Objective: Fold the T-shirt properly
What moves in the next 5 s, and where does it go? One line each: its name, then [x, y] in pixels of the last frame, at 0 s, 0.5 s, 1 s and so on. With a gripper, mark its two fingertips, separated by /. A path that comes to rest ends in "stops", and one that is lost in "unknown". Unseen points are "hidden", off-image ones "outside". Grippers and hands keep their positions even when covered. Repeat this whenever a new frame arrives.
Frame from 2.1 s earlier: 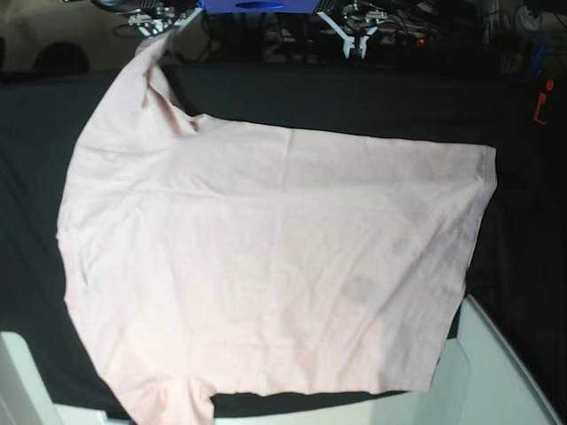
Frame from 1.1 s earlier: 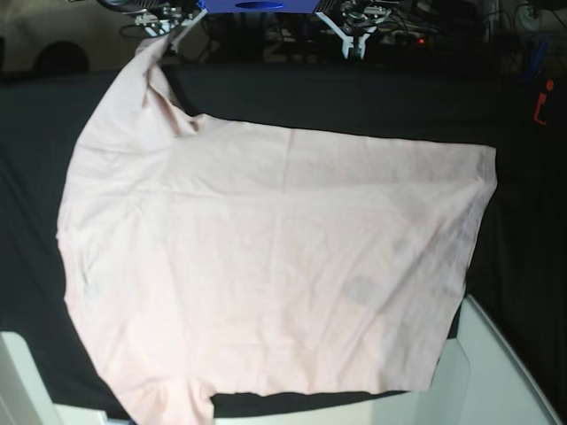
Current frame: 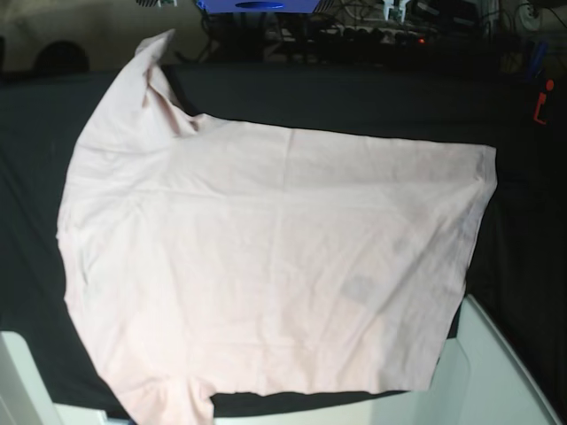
robot's left gripper: outside outside [451, 46]/[451, 46] [462, 84]/[461, 84] [462, 92]/[462, 92] [462, 91]/[462, 91] [463, 91]/[461, 91] [497, 98]/[483, 99] [503, 121]/[474, 125] [524, 125]/[503, 137] [508, 143]/[488, 156]
robot's right gripper: outside outside [114, 21]/[78, 18] [112, 95]/[74, 92] [87, 115]/[62, 102] [113, 98]/[90, 86] [133, 100]/[109, 90] [136, 87]/[133, 86] [135, 85]/[134, 85] [131, 79]/[131, 79] [132, 79]/[131, 79]

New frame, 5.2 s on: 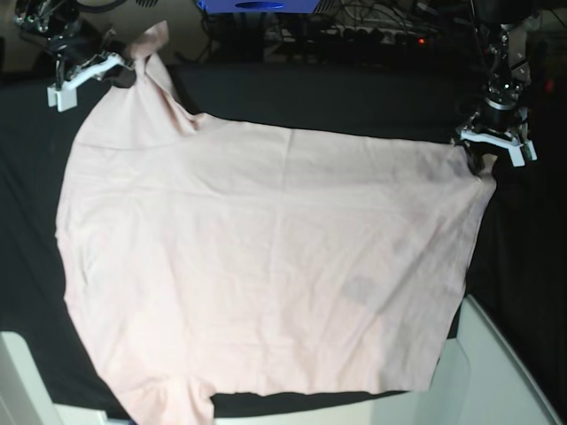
pale pink T-shirt: [252, 250] [252, 250] [258, 240] [263, 229] [264, 236] [266, 244] [273, 236] [274, 223] [272, 229] [268, 248] [260, 256]
robot's left gripper: [491, 154]/[469, 163] [476, 156]/[475, 156] [492, 135]/[491, 136] [491, 111]/[489, 112] [510, 137]/[509, 138] [506, 163]/[505, 164] [533, 140]/[532, 141] [529, 117]/[528, 117] [530, 138]/[529, 139] [532, 160]/[531, 161] [514, 166]/[513, 167]
robot's right gripper: [132, 79]/[131, 79] [132, 79]/[131, 79] [110, 88]/[110, 87] [101, 82]/[100, 82] [63, 126]/[62, 126] [64, 160]/[63, 160] [76, 117]/[76, 117] [64, 93]/[64, 93] [57, 129]/[56, 129] [71, 165]/[70, 165] [72, 192]/[71, 192]

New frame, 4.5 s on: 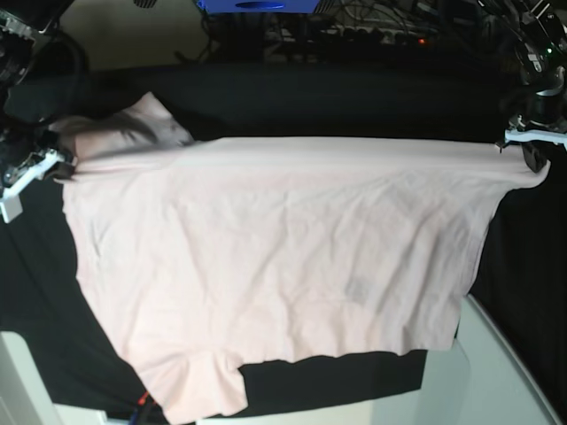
pale pink T-shirt: [268, 248] [260, 256] [257, 258] [255, 260] [254, 262] stops
robot's left gripper: [532, 160]/[531, 161] [514, 166]/[513, 167] [508, 177]/[506, 178] [497, 198]/[495, 199] [482, 215]/[480, 216] [489, 217]/[487, 218] [485, 212]/[484, 213] [531, 222]/[507, 241] [507, 148]/[506, 149] [501, 125]/[501, 125] [501, 122]/[500, 123]
robot's right gripper: [71, 165]/[70, 165] [72, 192]/[71, 192] [78, 215]/[78, 215] [91, 219]/[90, 218] [87, 230]/[86, 230] [97, 235]/[97, 234] [96, 242]/[95, 242] [80, 262]/[56, 248] [100, 175]/[79, 158] [128, 154]/[109, 135] [149, 153]/[137, 145]

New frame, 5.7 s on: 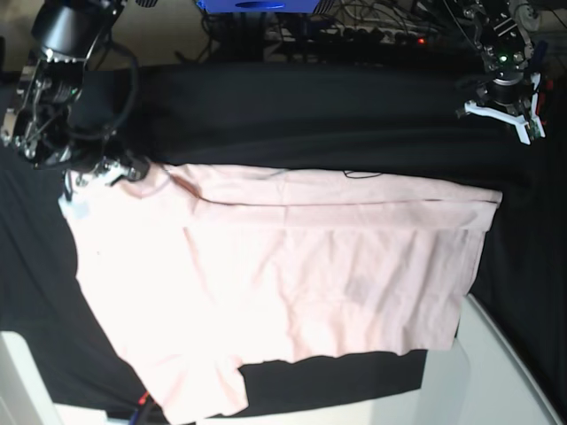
robot's left gripper: [501, 123]/[500, 123] [500, 123]/[500, 123] [499, 122]/[499, 122] [499, 122]/[499, 122] [504, 123]/[503, 123] [514, 125]/[504, 130] [519, 123]/[505, 129] [521, 136]/[498, 149] [534, 194]/[511, 215] [506, 181]/[485, 203] [504, 189]/[483, 212]
robot's right gripper: [145, 168]/[145, 168] [162, 239]/[162, 239] [205, 261]/[204, 261] [224, 282]/[206, 275] [110, 225]/[101, 197] [94, 176]/[91, 145] [80, 197]/[80, 167] [91, 178]/[91, 176] [94, 176]/[94, 175] stops

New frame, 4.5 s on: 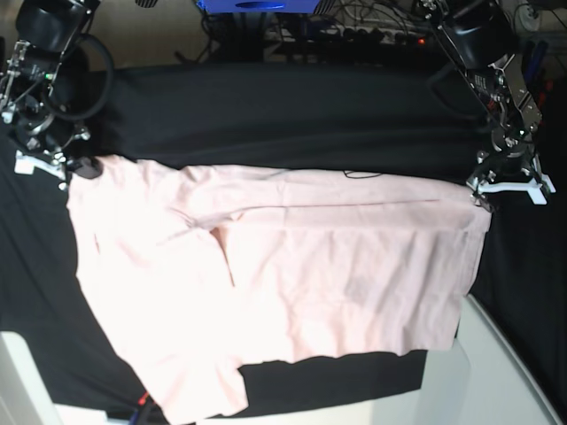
pale pink T-shirt: [256, 267] [256, 267] [256, 267] [257, 258] [258, 249] [260, 238] [257, 217] [256, 205] [255, 192] [255, 189] [257, 187]
robot's left gripper: [506, 181]/[485, 203] [504, 189]/[483, 212] [486, 188]/[467, 211] [476, 197]/[474, 199] [479, 162]/[477, 164] [490, 156]/[489, 157] [486, 137]/[484, 138] [482, 121]/[480, 122] [482, 103]/[480, 104] [481, 100]/[479, 101] [521, 74]/[498, 94]
robot's right gripper: [97, 174]/[97, 172] [97, 174]/[97, 172] [97, 174]/[97, 172] [97, 174]/[97, 172] [79, 156]/[79, 155] [73, 157]/[73, 155] [53, 136]/[52, 135] [51, 122]/[51, 120] [52, 107]/[52, 105] [53, 103]/[52, 101] [55, 104]/[55, 74]

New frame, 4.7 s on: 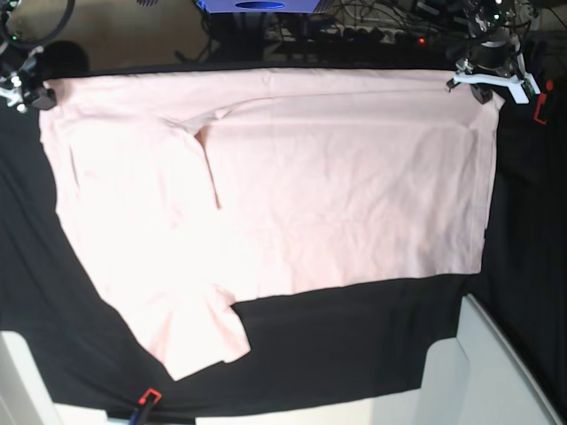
robot's left gripper: [483, 92]/[478, 95] [541, 79]/[516, 99] [491, 119]/[490, 119] [465, 85]/[454, 92] [485, 78]/[470, 93] [485, 87]/[470, 102] [479, 85]/[466, 99] [473, 91]/[472, 92] [481, 120]/[480, 121] [479, 140]/[478, 141] [467, 148]/[466, 149]
robot's right gripper: [53, 105]/[51, 86] [45, 100]/[46, 70] [13, 148]/[9, 119] [43, 146]/[36, 119] [42, 146]/[35, 118] [42, 146]/[36, 118] [42, 146]/[35, 118] [49, 134]/[44, 105] [50, 135]/[46, 107] [49, 135]/[45, 107] [68, 139]/[60, 113]

